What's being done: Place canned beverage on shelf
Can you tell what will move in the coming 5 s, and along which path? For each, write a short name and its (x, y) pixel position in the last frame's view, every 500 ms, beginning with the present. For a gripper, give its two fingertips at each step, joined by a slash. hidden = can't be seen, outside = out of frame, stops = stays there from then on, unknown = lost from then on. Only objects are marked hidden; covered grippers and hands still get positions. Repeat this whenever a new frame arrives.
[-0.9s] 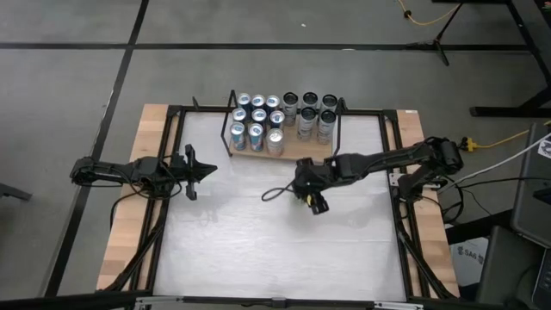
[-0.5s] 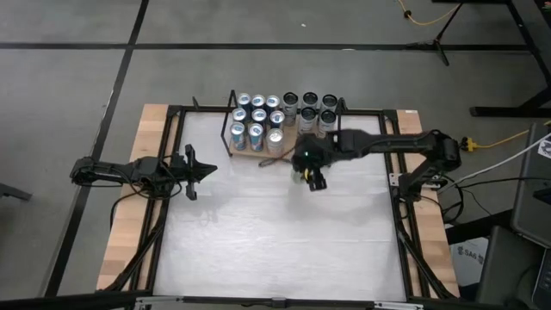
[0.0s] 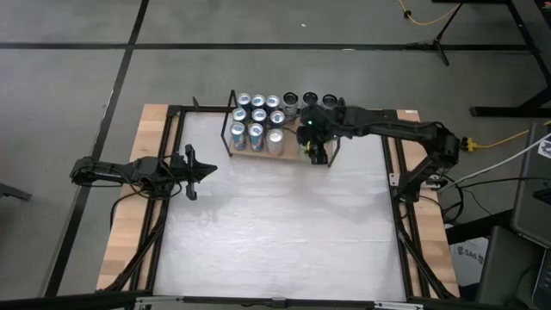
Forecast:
robot's right gripper: (305, 153)/(303, 136) (304, 153)/(303, 136) (304, 152)/(303, 135) (304, 152)/(303, 135) (304, 153)/(303, 135) (305, 151)/(305, 130) (303, 150)/(303, 129) (297, 129)/(299, 106) (316, 124)/(316, 98) (364, 139)/(364, 112) (385, 166)/(385, 152)

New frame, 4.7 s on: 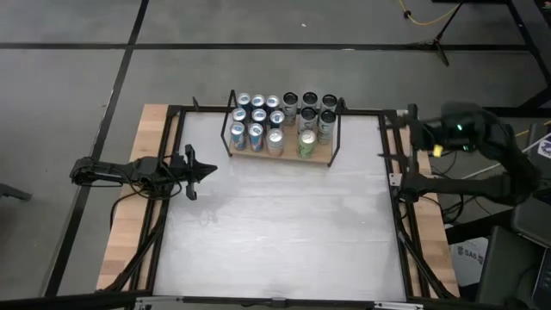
robot's right gripper: (374, 152)/(374, 127) (388, 169)/(388, 163) (388, 168)/(388, 168) (375, 161)/(375, 161) (361, 170)/(361, 170) (354, 179)/(354, 179) (353, 181)/(353, 181) (354, 178)/(354, 178) (355, 183)/(355, 183) (355, 177)/(355, 177) (346, 181)/(346, 181)

